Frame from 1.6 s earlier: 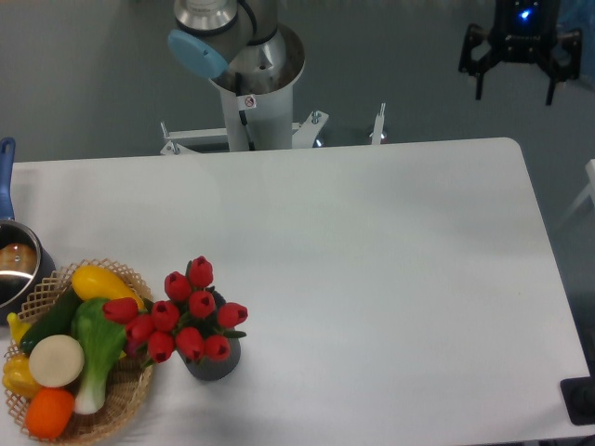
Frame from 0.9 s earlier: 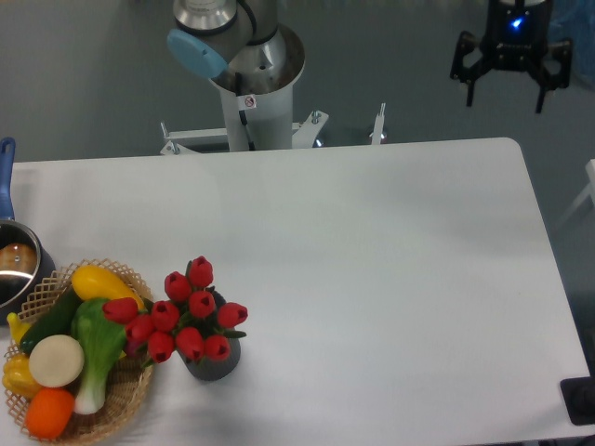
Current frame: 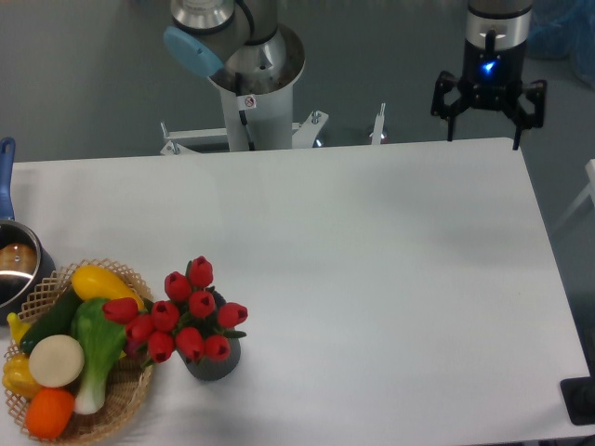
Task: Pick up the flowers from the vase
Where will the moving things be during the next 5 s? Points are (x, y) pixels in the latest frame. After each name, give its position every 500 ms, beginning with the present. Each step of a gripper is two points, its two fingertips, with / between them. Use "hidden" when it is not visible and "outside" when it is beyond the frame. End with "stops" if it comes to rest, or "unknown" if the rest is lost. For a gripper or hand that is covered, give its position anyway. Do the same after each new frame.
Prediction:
gripper: (513, 146)/(453, 138) (477, 179)/(418, 165) (393, 228)/(342, 203) (320, 260)/(274, 224) (273, 279)/(231, 238) (263, 297)/(225, 254) (257, 311)/(217, 266) (242, 326)/(204, 278) (235, 334)/(199, 286) (225, 336)/(190, 287) (216, 337)/(182, 288)

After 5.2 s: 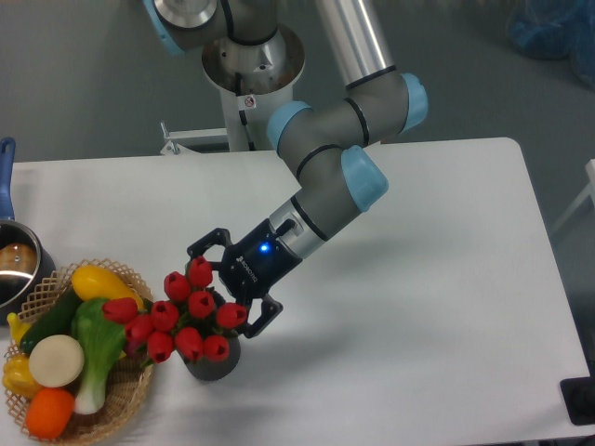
red tulip bouquet: (184, 318) (183, 318) (174, 317) (175, 317) (176, 311) (174, 300) (171, 288) (170, 272) (179, 250) (196, 229) (274, 216)
gripper: (214, 337)/(180, 288) (208, 343)/(176, 293) (198, 339)/(177, 307) (193, 334)/(180, 314) (190, 330)/(176, 310) (191, 322)/(176, 300) (179, 314)/(164, 291) (172, 301)/(156, 277) (181, 293)/(164, 267) (198, 264)/(177, 238) (229, 230)/(205, 205)

